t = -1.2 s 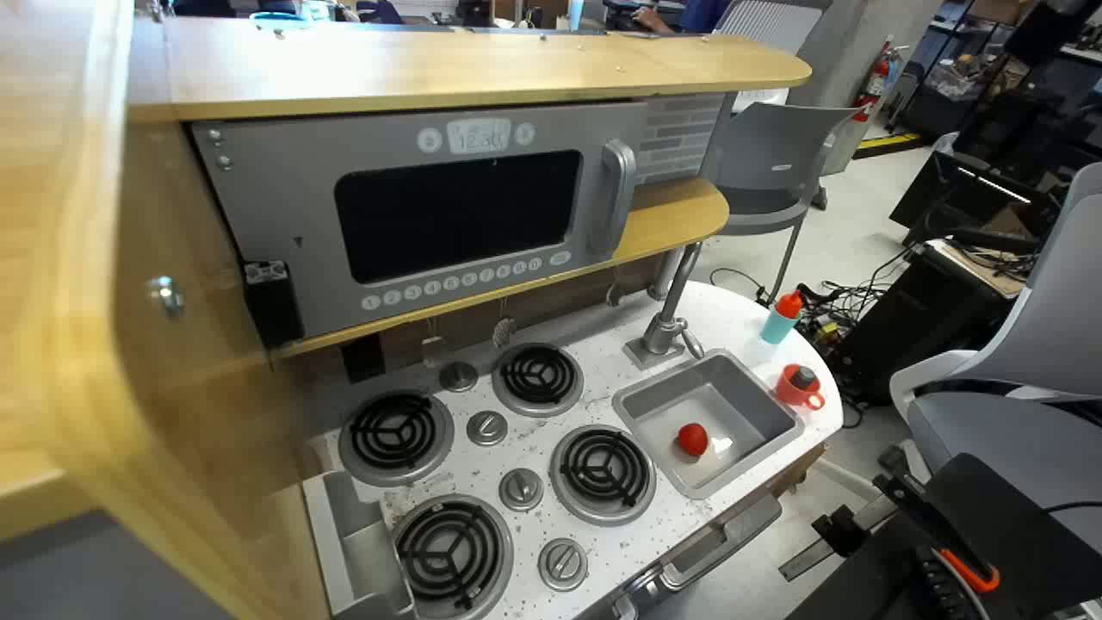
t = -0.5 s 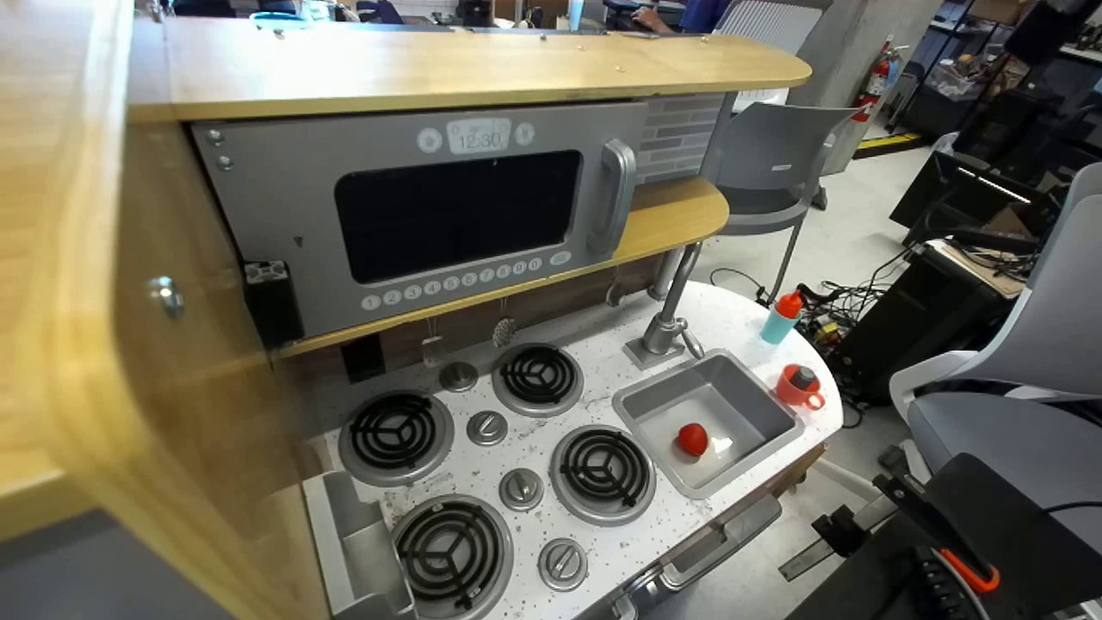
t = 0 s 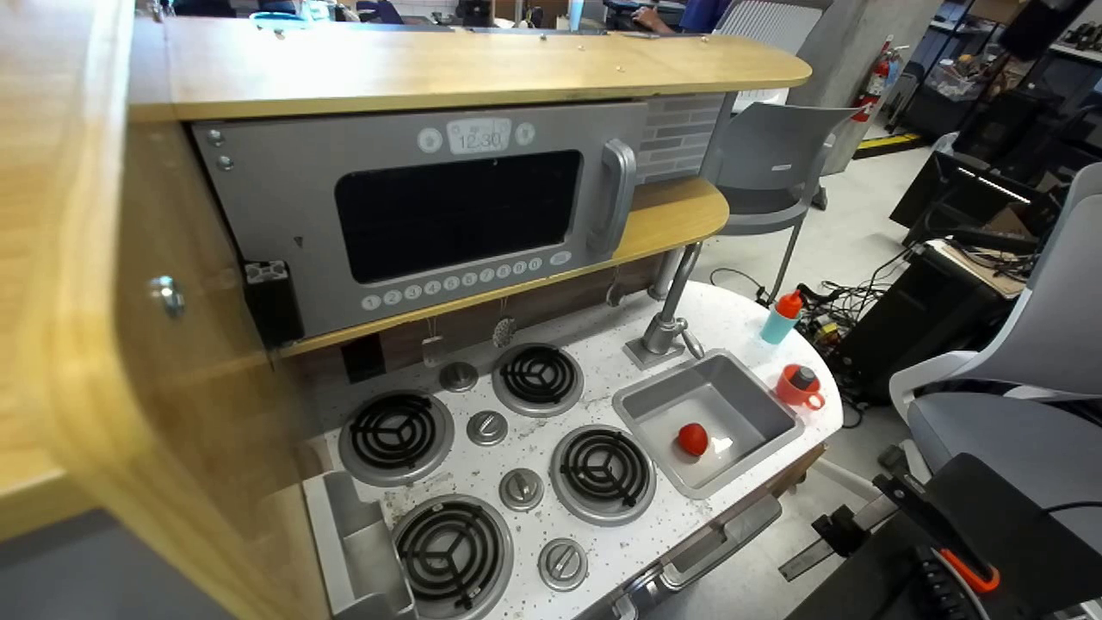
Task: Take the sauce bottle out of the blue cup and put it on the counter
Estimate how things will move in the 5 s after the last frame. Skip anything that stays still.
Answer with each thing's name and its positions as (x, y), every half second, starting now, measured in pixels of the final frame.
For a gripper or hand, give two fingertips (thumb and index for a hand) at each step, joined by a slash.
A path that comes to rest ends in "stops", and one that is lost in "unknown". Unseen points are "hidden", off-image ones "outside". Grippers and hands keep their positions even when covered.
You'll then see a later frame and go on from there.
human hand: outside outside outside outside outside outside outside (1096, 337)/(1083, 361) (1085, 331)/(1069, 363) (1061, 341)/(1057, 379) (1041, 349)/(1048, 392)
gripper: outside/(1020, 48) outside/(1057, 72) (1074, 153)/(1022, 169) (1048, 222)/(994, 235) (1006, 256)/(957, 266) (949, 256)/(900, 264) (902, 250)/(854, 257) (857, 259)/(813, 267) (835, 273)/(794, 281) (825, 288)/(785, 300) (819, 292)/(780, 304)

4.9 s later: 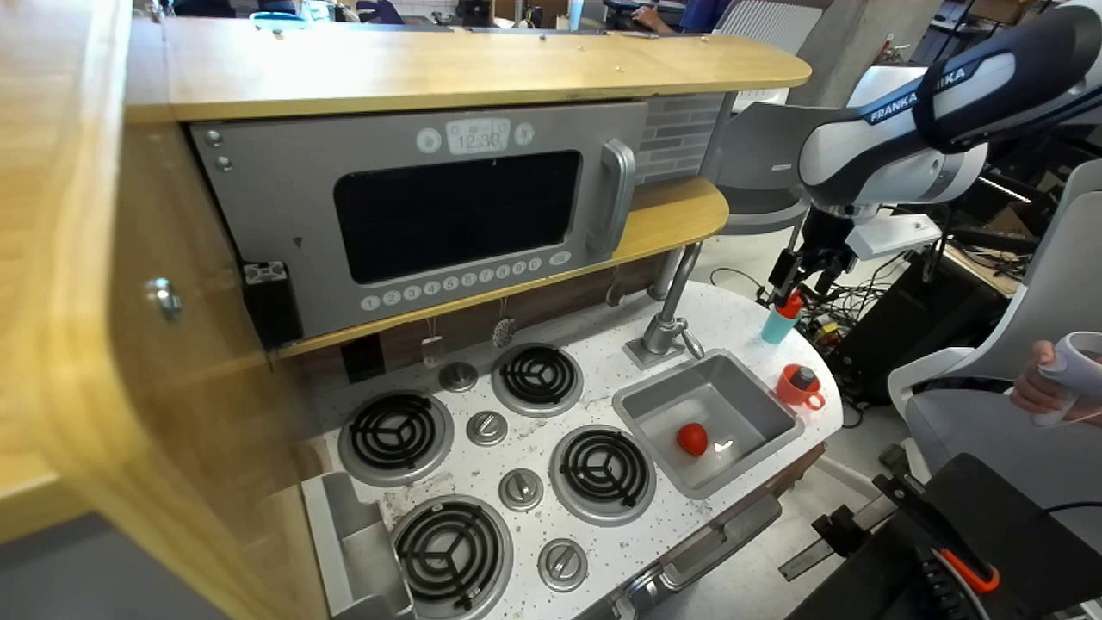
red sauce bottle: (782, 317) (782, 317) (783, 313) (786, 302) (812, 282) (846, 296) (860, 323) (858, 343) (847, 360) (838, 358) (835, 356)
human hand: (1043, 348)/(1049, 391) (1035, 351)/(1044, 395) (1057, 353)/(1068, 396) outside outside outside outside outside (1098, 414)/(1087, 437) (1095, 406)/(1083, 434) outside
gripper: (820, 292)/(781, 305) (807, 300)/(781, 309) (799, 301)/(784, 307) (803, 290)/(789, 296) (832, 259)/(818, 265) (870, 282)/(856, 288) (884, 302)/(869, 307) (879, 335)/(865, 340) (867, 344)/(853, 349) (856, 343)/(842, 349) (865, 320)/(834, 331)

